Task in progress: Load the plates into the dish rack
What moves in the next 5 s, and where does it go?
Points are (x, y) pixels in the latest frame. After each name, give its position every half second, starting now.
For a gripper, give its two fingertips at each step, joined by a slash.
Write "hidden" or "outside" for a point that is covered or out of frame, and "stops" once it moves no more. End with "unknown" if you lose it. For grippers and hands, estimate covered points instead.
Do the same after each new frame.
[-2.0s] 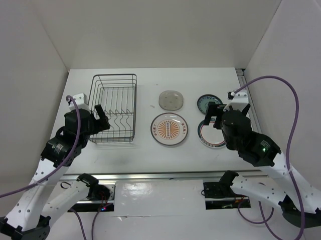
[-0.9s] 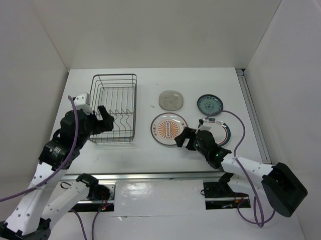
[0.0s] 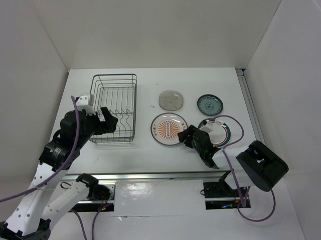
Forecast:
white plate with orange sunburst: (169, 129) (168, 129) (168, 130) (156, 129) (150, 132) (106, 103) (85, 106) hidden hidden (101, 115) (101, 115)
robot's left gripper: (99, 119)/(117, 118) (100, 119)/(118, 119) (108, 119)/(124, 122) (127, 117)/(140, 122) (136, 121)/(136, 121) (93, 99)/(93, 99) (78, 103)/(78, 103) (83, 99)/(83, 99) (91, 105)/(92, 105) (84, 107)/(102, 107) (111, 101)/(129, 103)
robot's right gripper: (179, 133)/(187, 137) (183, 134)/(184, 135) (185, 131)/(185, 131) (175, 125)/(175, 125) (168, 127)/(168, 126) (162, 123)/(172, 118) (162, 128)/(172, 123) (167, 127)/(177, 122) (168, 129)/(178, 123) (187, 120)/(200, 125) (208, 136)/(219, 149)

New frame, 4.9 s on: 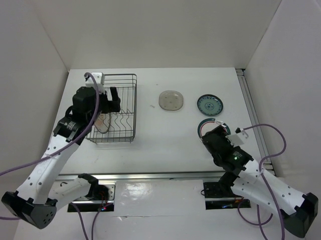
white plate with green and red rim: (214, 133) (214, 133) (214, 133) (209, 130) (196, 124) (175, 118) (167, 123) (145, 111) hidden (105, 110) (112, 115)
robot's left gripper: (101, 98)/(120, 99) (125, 107)/(140, 114) (129, 109)/(144, 117) (128, 108)/(143, 116) (132, 110)/(147, 118) (143, 112)/(156, 119) (147, 113)/(154, 116) (138, 109)/(138, 109) (99, 103)/(99, 103) (100, 108)/(100, 108) (99, 111)/(114, 111)
robot's right gripper: (208, 133)/(219, 146) (209, 141)/(217, 155) (212, 142)/(215, 150) (214, 146)/(214, 146) (206, 140)/(206, 140) (187, 128)/(187, 128) (179, 130)/(179, 130) (174, 130)/(182, 127) (172, 134)/(182, 132) (175, 134)/(184, 131) (176, 131)/(188, 131)

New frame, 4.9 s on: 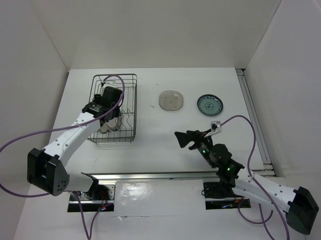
small blue patterned plate: (210, 105) (210, 105) (210, 105) (210, 105) (209, 104) (206, 105) (183, 109) (154, 111) (128, 103) (112, 103) (111, 106)
robot's left gripper: (100, 111)/(112, 111) (102, 107)/(121, 107) (115, 107)/(132, 109) (118, 107)/(134, 110) (119, 107)/(135, 110) (120, 107)/(136, 111) (132, 108)/(146, 112) (135, 108)/(145, 110) (120, 101)/(121, 101) (102, 102)/(102, 102) (104, 105)/(104, 105)
robot's right gripper: (175, 132)/(187, 131) (187, 119)/(198, 126) (194, 119)/(204, 128) (215, 113)/(221, 125) (216, 104)/(219, 112) (216, 109)/(216, 109) (192, 104)/(192, 104) (164, 110)/(164, 110) (160, 112)/(166, 107) (166, 113)/(173, 109) (174, 113)/(179, 110)

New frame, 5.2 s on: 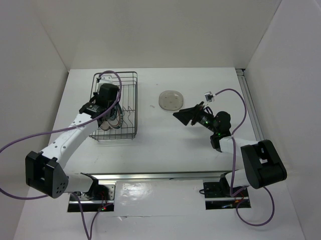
small blue patterned plate: (112, 106) (112, 107) (116, 110) (121, 114) stops
translucent gray plate: (171, 101) (171, 101) (171, 101) (171, 101) (171, 101) (171, 101) (168, 110) (154, 110) (156, 108) (152, 109) (141, 109)
robot's left gripper: (104, 104)/(105, 104) (104, 105)/(104, 105) (109, 108)/(109, 108) (102, 106)/(121, 105) (112, 102)/(129, 103) (117, 104)/(133, 105) (128, 107)/(142, 109) (130, 107)/(144, 108) (126, 107)/(141, 108) (129, 107)/(142, 108) (134, 107)/(134, 107)
robot's right gripper: (174, 113)/(180, 110) (174, 113)/(179, 109) (175, 112)/(180, 109) (181, 104)/(191, 107) (179, 98)/(187, 102) (181, 101)/(182, 102) (180, 112)/(180, 112) (160, 105)/(160, 105) (169, 103)/(169, 103) (161, 107)/(161, 107) (151, 107)/(159, 105)

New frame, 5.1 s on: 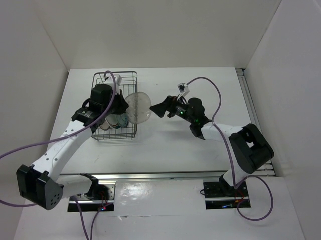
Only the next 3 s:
translucent gray plate: (138, 108) (121, 104) (119, 106) (121, 109) (125, 112) (126, 113) (127, 114)
robot's left gripper: (127, 105)/(127, 105) (108, 100)/(108, 100) (108, 102)/(108, 102) (109, 103)/(112, 103) (108, 103)/(117, 103) (102, 101)/(120, 100) (90, 118)/(109, 118)
robot's right gripper: (150, 107)/(160, 105) (154, 115)/(164, 113) (159, 117)/(169, 116) (162, 116)/(171, 115) (163, 116)/(172, 115) (164, 112)/(178, 110) (194, 107)/(214, 106)

